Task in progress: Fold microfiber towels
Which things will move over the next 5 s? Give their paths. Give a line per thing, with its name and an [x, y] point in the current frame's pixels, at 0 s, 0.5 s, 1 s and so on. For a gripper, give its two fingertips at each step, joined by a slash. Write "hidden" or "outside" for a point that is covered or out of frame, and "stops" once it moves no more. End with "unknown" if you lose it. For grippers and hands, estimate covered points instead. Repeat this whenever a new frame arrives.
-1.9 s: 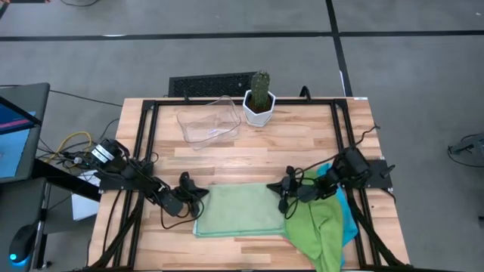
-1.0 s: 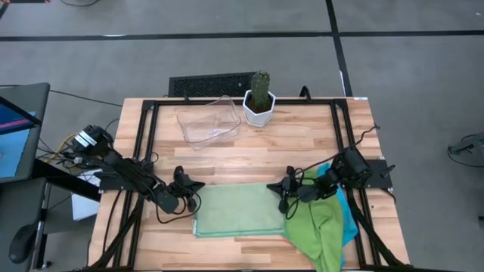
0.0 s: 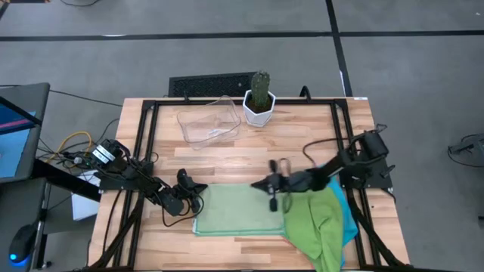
robot's left gripper: [207, 186]/[207, 186] [207, 186]/[207, 186] [207, 188]/[207, 188] [213, 185]/[213, 185] [218, 186]/[218, 186] stops
robot's right gripper: [249, 187]/[249, 187] [236, 187]/[236, 186] [237, 188]/[237, 188] [237, 188]/[237, 187] [237, 185]/[237, 184] [262, 183]/[262, 182] [266, 183]/[266, 183] [271, 179]/[271, 177] [276, 184]/[277, 174] [278, 189]/[279, 180] [280, 183]/[280, 183]

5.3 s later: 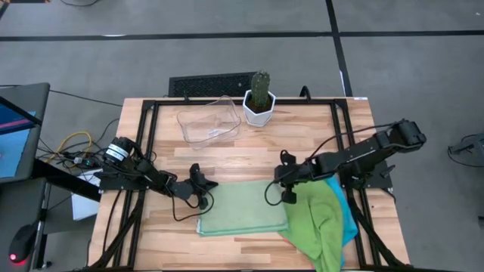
mint green microfiber towel: [242, 208] [240, 208] [236, 208] [235, 208] [235, 208] [235, 208] [235, 208] [235, 208] [235, 209] [233, 208] [231, 208]
robot's right gripper: [273, 183]/[273, 182] [258, 183]/[258, 183] [247, 183]/[247, 182] [246, 182]/[246, 181] [244, 183]/[244, 180] [241, 183]/[242, 176] [257, 185]/[260, 178] [296, 195]/[301, 189] [283, 207]/[287, 201] [260, 212]/[262, 205] [253, 205]/[253, 198]

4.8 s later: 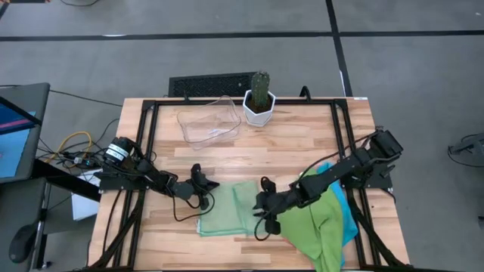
robot's right gripper: [253, 215]/[253, 208] [245, 196]/[243, 187] [238, 192]/[235, 183] [239, 193]/[236, 185] [239, 190]/[238, 189] [237, 185]/[237, 184] [239, 185]/[238, 181] [239, 185]/[238, 179] [238, 184]/[238, 181] [234, 182]/[234, 179] [241, 212]/[242, 208]

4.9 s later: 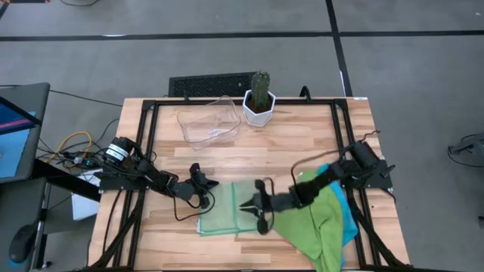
robot's left gripper: [219, 183]/[219, 183] [219, 183]/[219, 183] [219, 183]/[219, 183] [219, 183]/[219, 183] [219, 184]/[219, 184] [219, 184]/[219, 184] [224, 184]/[224, 184] [210, 182]/[210, 182] [200, 179]/[200, 181] [199, 183]/[201, 191] [201, 189]/[201, 190]
robot's right gripper: [240, 209]/[240, 206] [238, 215]/[238, 211] [238, 217]/[238, 213] [248, 229]/[248, 225] [245, 233]/[245, 229] [244, 223]/[244, 219] [244, 222]/[244, 219] [244, 224]/[244, 221] [244, 221]/[244, 216] [245, 220]/[245, 215] [243, 213]/[244, 208]

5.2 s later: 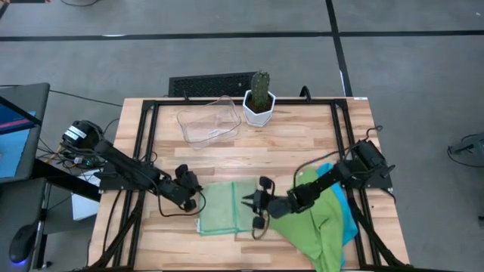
mint green microfiber towel: [229, 207] [229, 207] [230, 207] [233, 206] [235, 204] [236, 204] [237, 205] stops
robot's left gripper: [202, 188]/[202, 189] [203, 187]/[203, 187] [205, 187]/[205, 187] [217, 185]/[217, 185] [225, 177]/[225, 177] [233, 182]/[233, 182] [240, 182]/[240, 182] [242, 180]/[242, 181] [248, 179]/[248, 179] [248, 177]/[249, 180] [247, 170]/[252, 179]
robot's right gripper: [241, 200]/[242, 196] [237, 182]/[238, 179] [236, 184]/[237, 181] [236, 185]/[237, 182] [236, 185]/[237, 182] [236, 185]/[236, 182] [243, 184]/[244, 181] [255, 193]/[256, 190] stops

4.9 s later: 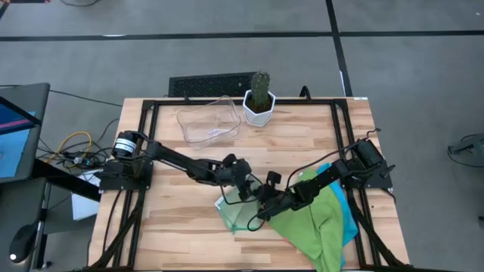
robot's left gripper: [249, 172]/[253, 181] [230, 176]/[234, 185] [218, 196]/[222, 203] [215, 203]/[218, 211] [218, 208]/[219, 211] [232, 212]/[232, 212] [239, 212]/[239, 212] [244, 218]/[245, 219] [247, 220]/[247, 227] [241, 205]/[242, 210] [239, 197]/[240, 201]
robot's right gripper: [254, 195]/[254, 192] [254, 196]/[254, 193] [253, 196]/[254, 193] [253, 196]/[254, 193] [253, 197]/[253, 193] [253, 197]/[253, 194] [252, 197]/[253, 194] [258, 196]/[259, 190] [265, 198]/[266, 193] [251, 209]/[253, 203] [257, 220]/[257, 214]

